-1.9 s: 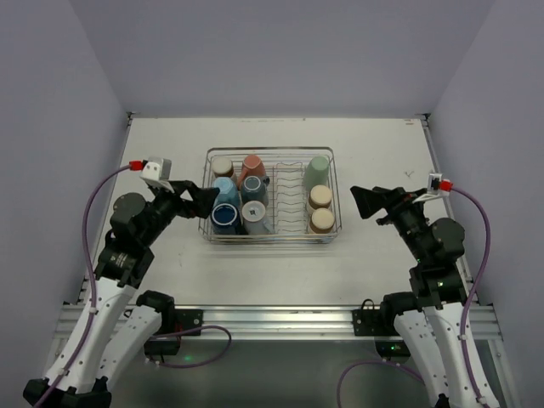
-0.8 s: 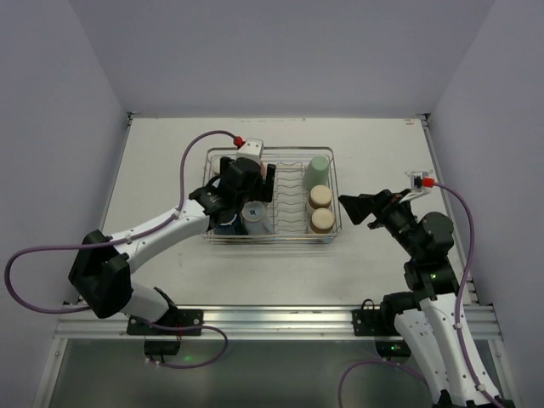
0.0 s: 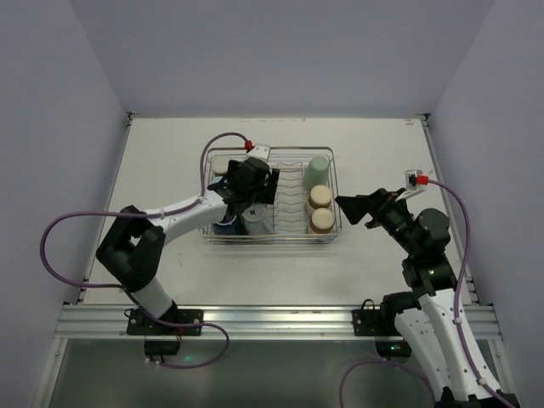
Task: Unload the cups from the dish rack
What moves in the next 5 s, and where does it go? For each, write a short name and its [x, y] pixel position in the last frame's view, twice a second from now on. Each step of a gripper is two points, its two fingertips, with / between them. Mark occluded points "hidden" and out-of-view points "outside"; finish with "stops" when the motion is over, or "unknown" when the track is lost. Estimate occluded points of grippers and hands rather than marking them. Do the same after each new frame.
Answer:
dark teal-grey mug: hidden hidden [262, 172] [280, 187] [281, 183] [290, 176] [363, 147] [367, 165] stops
robot's left gripper: [241, 184]/[268, 190] [245, 182]/[268, 187] [243, 161]/[267, 164] [267, 181]/[282, 183] [272, 176]/[282, 179] [244, 173]/[263, 183] [198, 197]/[229, 204] [199, 206]/[230, 214] [205, 207]/[235, 215] [206, 195]/[237, 200] [206, 184]/[236, 185]
robot's right gripper: [338, 197]/[354, 197] [336, 197]/[352, 196] [317, 196]/[328, 195] [291, 196]/[297, 194] [288, 188]/[288, 188] [291, 186]/[291, 186] [359, 138]/[360, 138] [357, 162]/[358, 162] [350, 162]/[358, 163] [350, 143]/[373, 147] [330, 154]/[352, 156]

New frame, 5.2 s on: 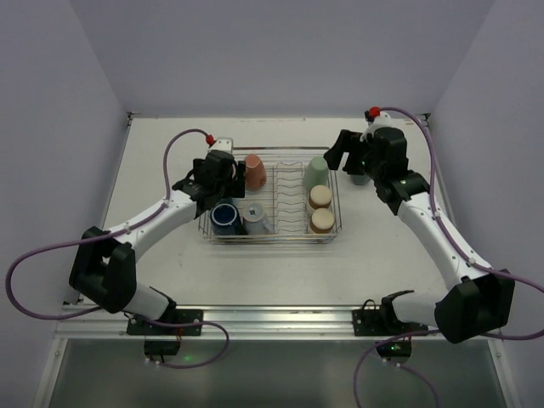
light blue mug: [225, 191] [225, 191] [227, 188] [235, 175] [254, 183] [278, 179] [339, 162] [410, 148] [402, 170] [398, 169] [397, 167]
robot's left gripper: [210, 185]/[239, 186] [217, 186]/[237, 187] [210, 176]/[234, 177] [213, 166]/[234, 165] [240, 174]/[251, 174] [233, 167]/[249, 169] [194, 186]/[223, 193] [196, 202]/[224, 210] [200, 203]/[228, 212] [202, 203]/[230, 213] [213, 201]/[240, 210]
robot's right gripper: [326, 154]/[348, 157] [319, 156]/[341, 157] [302, 166]/[320, 165] [270, 192]/[280, 189] [263, 191]/[266, 187] [260, 195]/[260, 194] [341, 151]/[343, 151] [405, 133]/[407, 134] [391, 158]/[393, 159] [386, 157]/[396, 161] [390, 129]/[408, 141]

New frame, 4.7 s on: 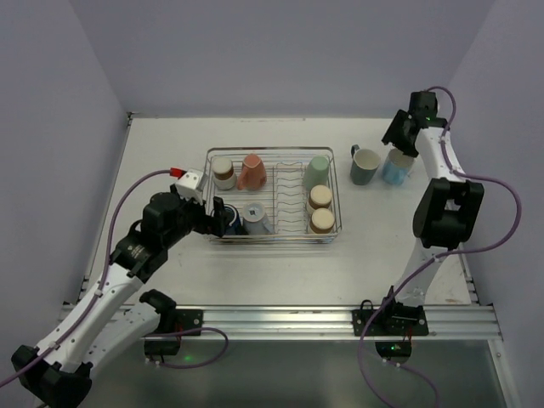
pale grey footed mug: [256, 218] [256, 218] [256, 218] [256, 218] [257, 212] [260, 197] [268, 202] [278, 202] [321, 182] [356, 183] [359, 201]
robot's left gripper: [205, 205]/[233, 214] [234, 208]/[259, 218] [240, 208]/[266, 218] [246, 208]/[265, 214] [248, 197]/[268, 203] [242, 181]/[261, 190] [252, 187]/[267, 198] [245, 183]/[263, 200] [219, 183]/[249, 194] [209, 203]/[239, 214] [211, 206]/[241, 218]
robot's right gripper: [388, 142]/[404, 151] [373, 145]/[389, 157] [333, 174]/[347, 179] [323, 182]/[336, 184] [304, 190]/[317, 190] [292, 195]/[300, 198] [274, 205]/[275, 206] [275, 204]/[275, 203] [302, 173]/[304, 173] [349, 191]/[351, 192] [347, 204]/[350, 204]

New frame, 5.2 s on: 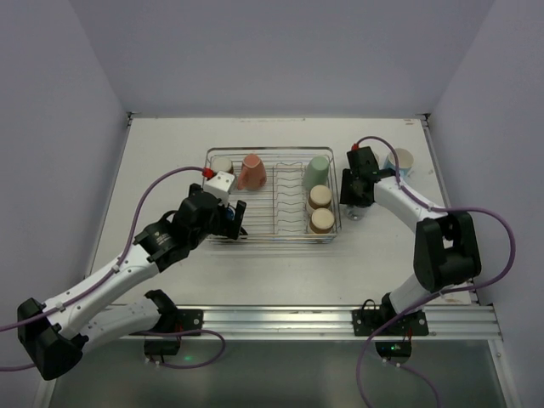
navy blue mug: [226, 219] [226, 219] [226, 219] [226, 219] [227, 218] [229, 217] [241, 182] [262, 190] [255, 189] [240, 188] [199, 172]
robot's left gripper: [211, 207]/[241, 219] [204, 204]/[235, 214] [163, 196]/[198, 195] [165, 197]/[200, 196] [148, 199]/[183, 195] [163, 196]/[196, 195] [200, 186]/[228, 189] [226, 182]/[246, 183] [250, 190]/[261, 194] [250, 195]/[250, 195] [209, 165]/[211, 165]
robot's right gripper: [344, 201]/[355, 202] [330, 180]/[355, 181] [240, 225]/[260, 207] [210, 226]/[231, 206] [211, 228]/[233, 209] [217, 217]/[239, 202] [242, 179]/[260, 173] [267, 183]/[276, 178] [261, 186]/[266, 182] [258, 185]/[254, 182] [269, 177]/[270, 177]

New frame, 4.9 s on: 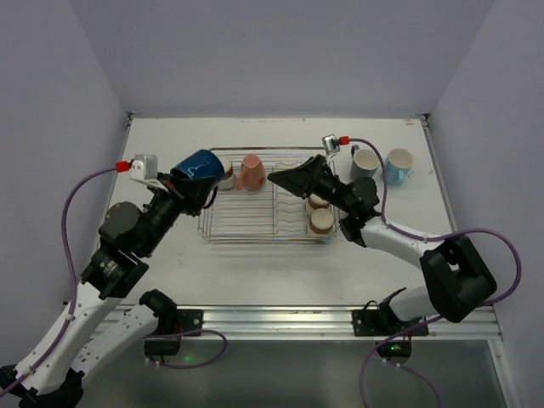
navy blue mug: [199, 172] hidden [158, 185] [159, 181] [158, 179] stops
robot's left gripper: [212, 175]/[214, 175] [169, 151]/[170, 151] [167, 180]/[168, 179] [161, 176]/[172, 172] [154, 161]/[179, 149] [175, 182]/[202, 181] [180, 183]/[207, 185] [180, 183]/[207, 185] [180, 183]/[207, 185] [195, 188]/[218, 191] [219, 189]/[231, 192]
robot's right gripper: [270, 176]/[269, 175] [276, 180]/[293, 173] [276, 192]/[294, 184] [272, 197]/[292, 190] [263, 191]/[285, 178] [251, 180]/[270, 162] [245, 177]/[263, 158] [239, 173]/[258, 156] [242, 170]/[257, 159] [251, 164]/[268, 160] [249, 158]/[262, 161]

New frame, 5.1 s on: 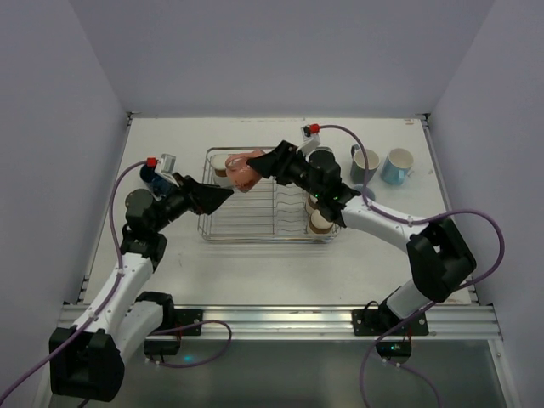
salmon pink mug: [245, 171] [234, 176] [227, 177] [190, 168] [159, 194] [162, 218] stops
robot's left gripper: [221, 187]/[232, 190] [234, 185]/[241, 188] [234, 186]/[235, 186] [198, 172]/[200, 172] [169, 204]/[171, 203] [169, 224]/[172, 223] [152, 218]/[177, 210] [155, 190]/[182, 182] [179, 189]/[204, 190] stops
robot's right gripper: [250, 161]/[261, 164] [240, 167]/[247, 173] [237, 171]/[244, 179] [240, 178]/[249, 182] [239, 181]/[257, 175] [242, 193]/[261, 182] [239, 199]/[260, 187] [225, 182]/[246, 171] [217, 173]/[241, 163] [213, 172]/[236, 163] [215, 164]/[232, 158]

